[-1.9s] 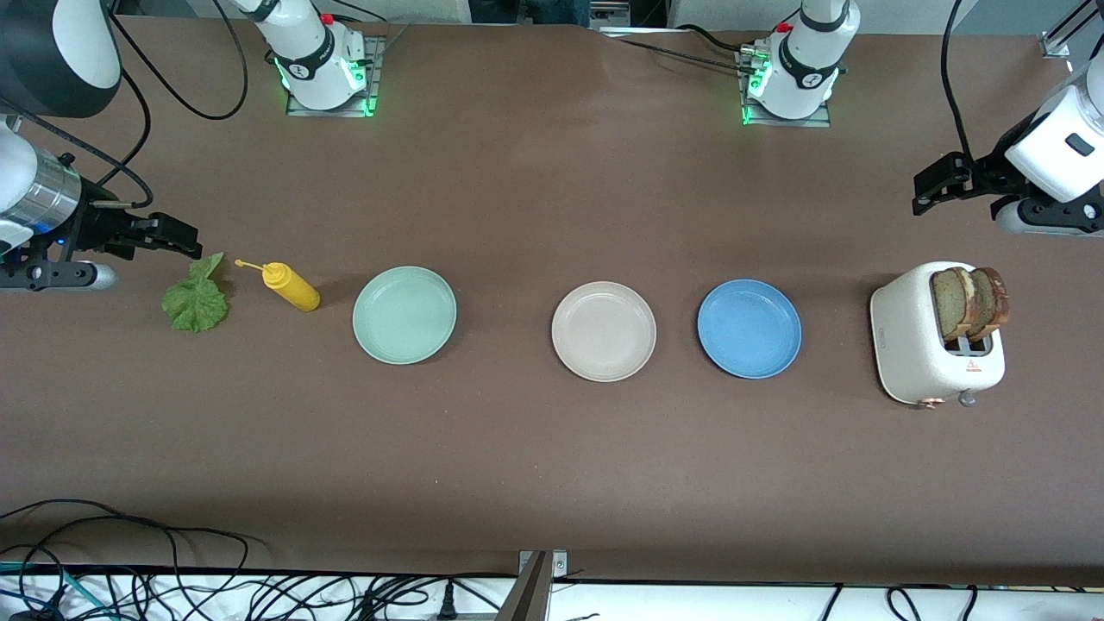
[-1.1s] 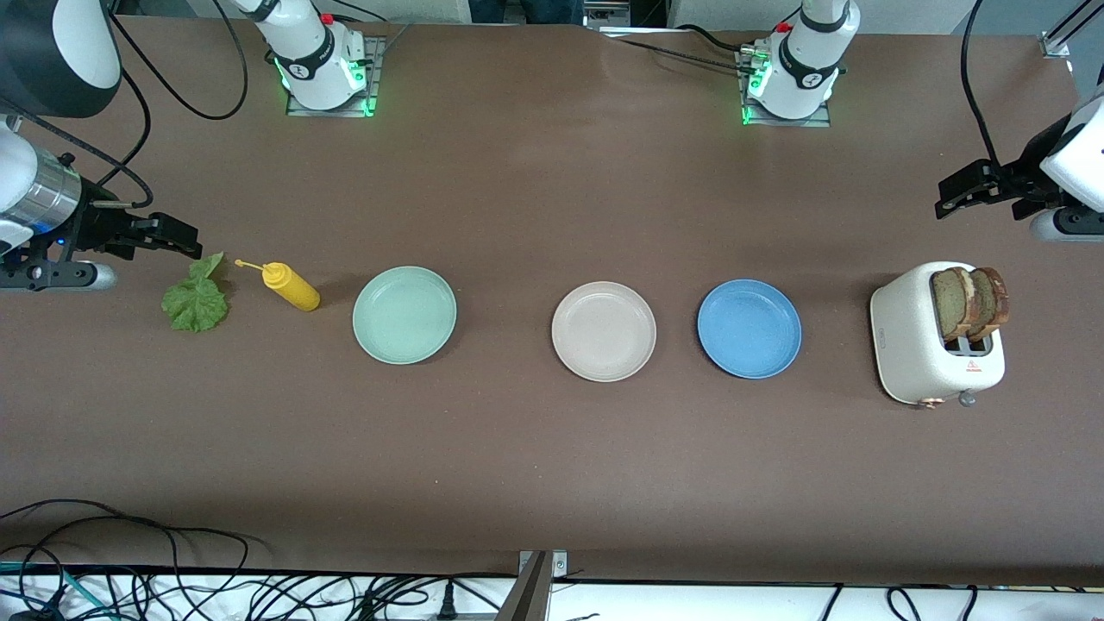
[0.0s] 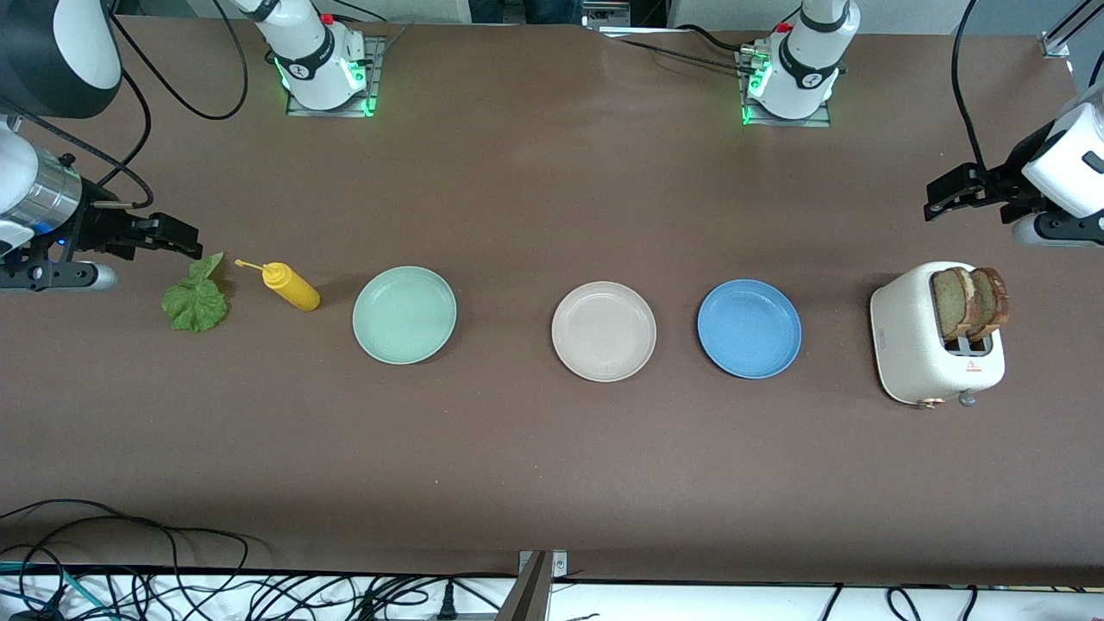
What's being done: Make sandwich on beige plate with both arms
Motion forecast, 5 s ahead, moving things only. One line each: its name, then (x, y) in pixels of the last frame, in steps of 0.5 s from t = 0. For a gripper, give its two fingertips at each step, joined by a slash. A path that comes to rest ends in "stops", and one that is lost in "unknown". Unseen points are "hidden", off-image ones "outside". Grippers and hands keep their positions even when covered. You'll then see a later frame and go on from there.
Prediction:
robot's left gripper: (929, 213)/(999, 215) (927, 213)/(997, 216) (927, 212)/(998, 215) (930, 212)/(1001, 214) (926, 212)/(996, 214) (924, 210)/(994, 213) (924, 210)/(994, 213) (931, 212)/(1001, 214) (984, 268)/(1054, 267) (973, 313)/(1035, 315) (940, 302)/(998, 302)

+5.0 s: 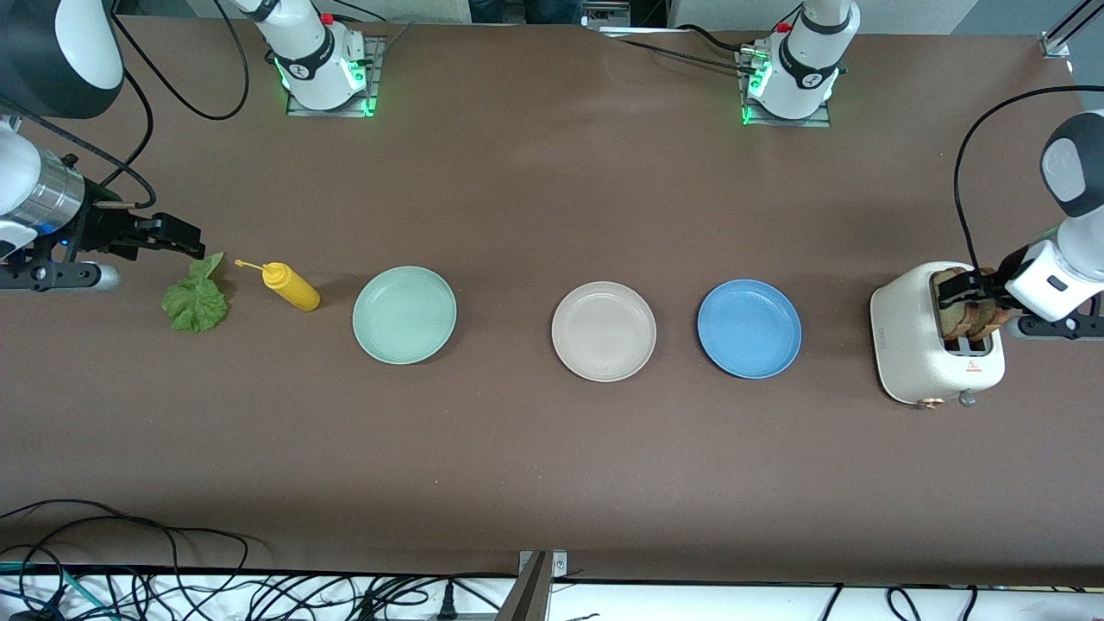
bread slice: (954, 302) (952, 303) (951, 303) (930, 298) (900, 290) (764, 298) (642, 298) (599, 317) (587, 325) (597, 333) (597, 333)
robot's left gripper: (942, 303)/(1000, 304) (921, 297)/(973, 297) (943, 296)/(954, 296) (991, 270)/(1001, 270) (950, 258)/(957, 258) (767, 278)/(773, 279) (651, 294)/(655, 294) (609, 316)/(613, 316) (599, 323)/(606, 324) (614, 326)/(647, 332) (726, 341)/(774, 351)

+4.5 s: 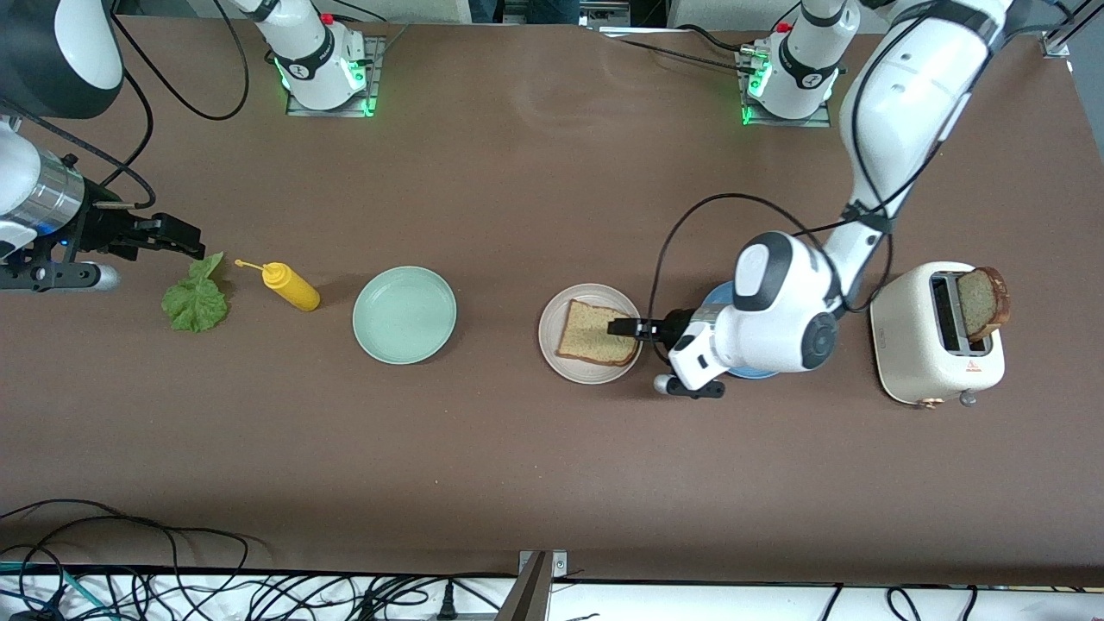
green lettuce leaf: (197, 297) (197, 297) (197, 297) (197, 297) (197, 297) (197, 297) (196, 297) (193, 295) (186, 293) (164, 277) (232, 270)
robot's left gripper: (610, 326)/(642, 331) (719, 340)/(766, 350) (826, 340)/(888, 350) (873, 287)/(944, 292) (865, 242)/(934, 253) (874, 232)/(945, 241) stops
robot's right gripper: (136, 255)/(198, 254) (120, 254)/(182, 255) (80, 256)/(136, 260) (113, 280)/(164, 284) (146, 270)/(194, 272) (165, 272)/(212, 273) (173, 276)/(216, 276) (190, 276)/(207, 276) (191, 278)/(193, 278) (151, 253)/(153, 253) (206, 242)/(208, 243)

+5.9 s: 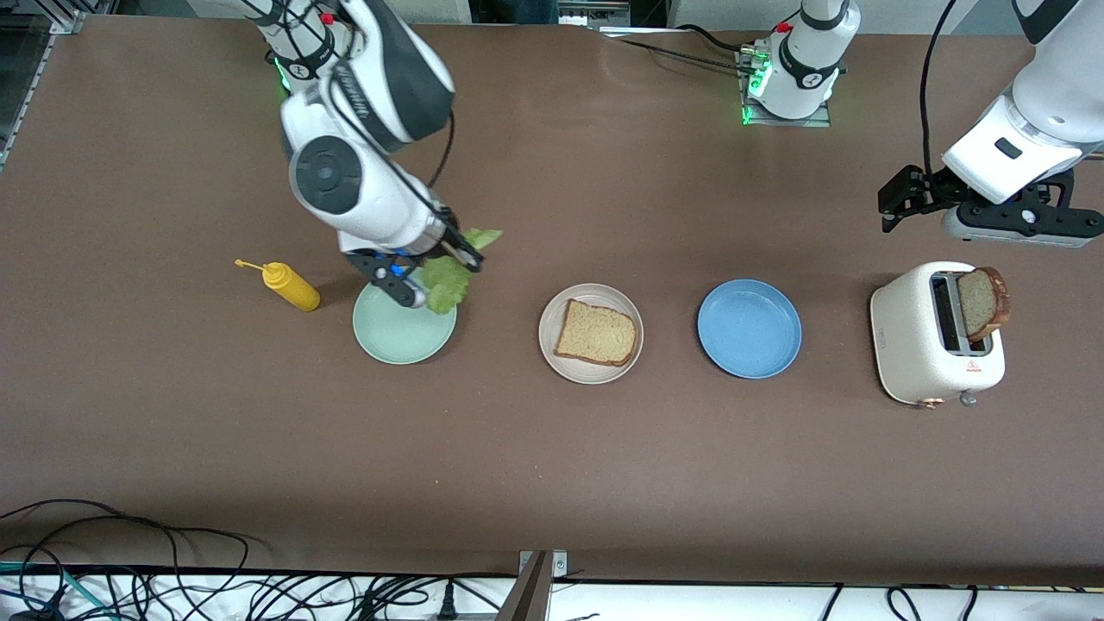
green lettuce leaf: (452, 273) (532, 301) (581, 310) (582, 315) (577, 322) (574, 330) (576, 340) (580, 347) stops
robot's right gripper: (468, 252)/(469, 253) (555, 284)/(556, 286) (603, 299)/(603, 300) (602, 302)/(602, 304) (594, 308)/(595, 310) (596, 317)/(597, 318) (596, 321)/(600, 328) (591, 314)/(605, 335) (589, 313)/(607, 342) (531, 299)/(555, 331) (412, 262)/(449, 292)

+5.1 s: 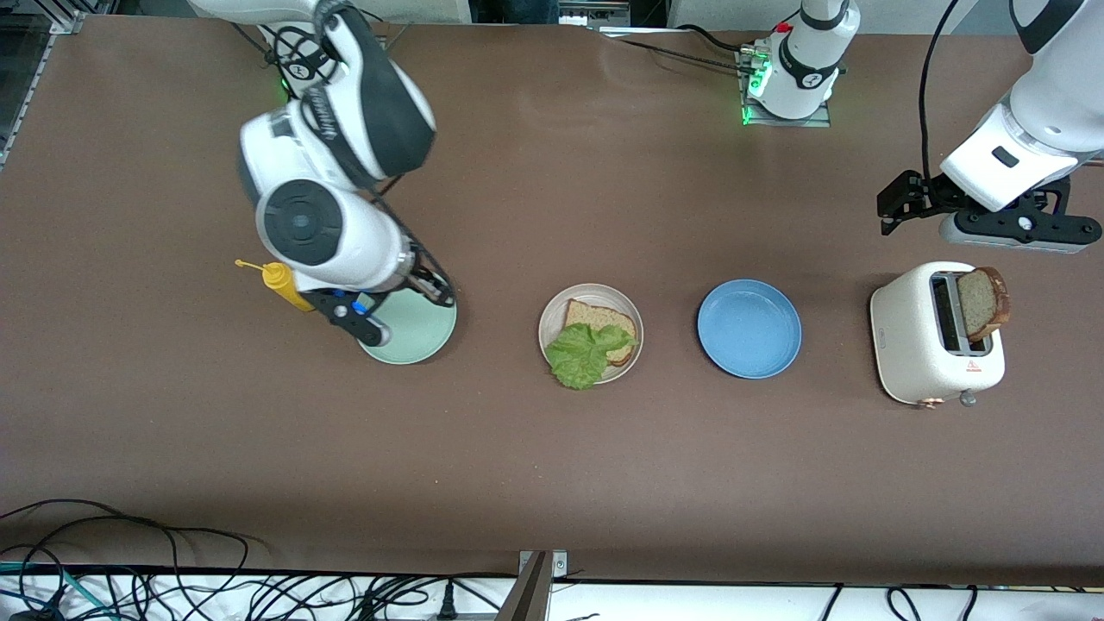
robot's right gripper: (398, 261)/(437, 289) (264, 251)/(314, 264) (147, 250)/(204, 243) (120, 266)/(155, 237) (159, 282)/(175, 240) (197, 299)/(205, 253) (228, 298)/(231, 252) (252, 301)/(253, 256) (282, 310)/(285, 266) (299, 311)/(301, 268) (316, 311)/(317, 287)

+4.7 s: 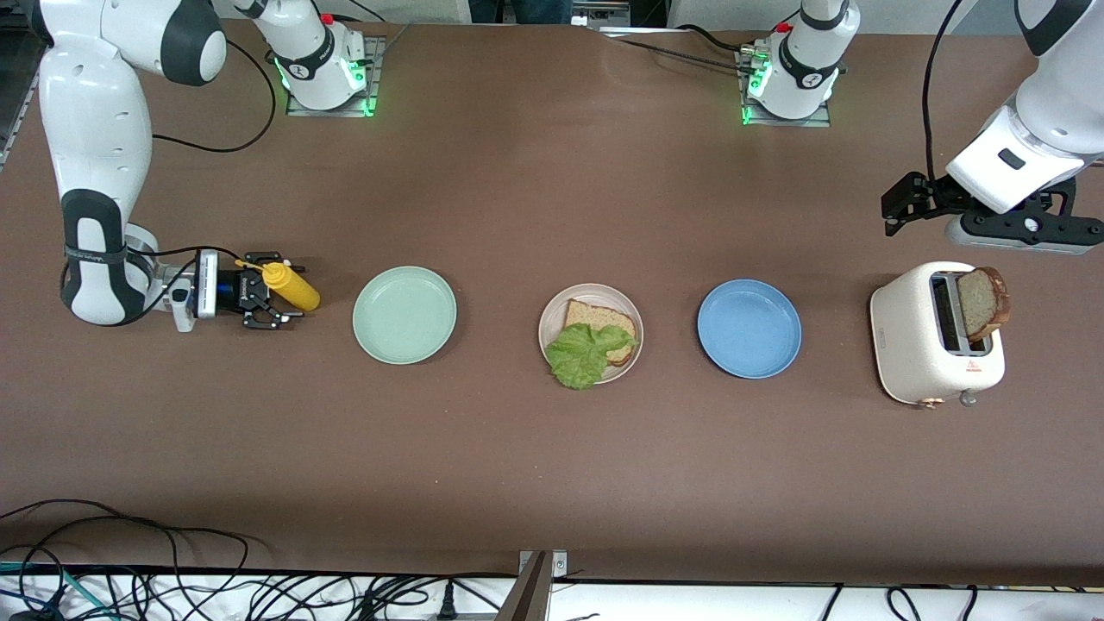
yellow mustard bottle: (288, 285) (301, 301) (335, 323) (393, 333) (460, 338) (510, 336) (517, 331) (515, 330) (512, 330) (469, 338) (344, 329)
robot's right gripper: (303, 311)/(304, 269) (323, 318)/(324, 297) (342, 347)/(342, 327) (378, 362)/(379, 340) (423, 359)/(426, 338) (468, 353)/(471, 333) (482, 347)/(483, 329) (487, 343)/(486, 326) (487, 344)/(487, 327) (420, 345)/(427, 324) (313, 339)/(321, 317)

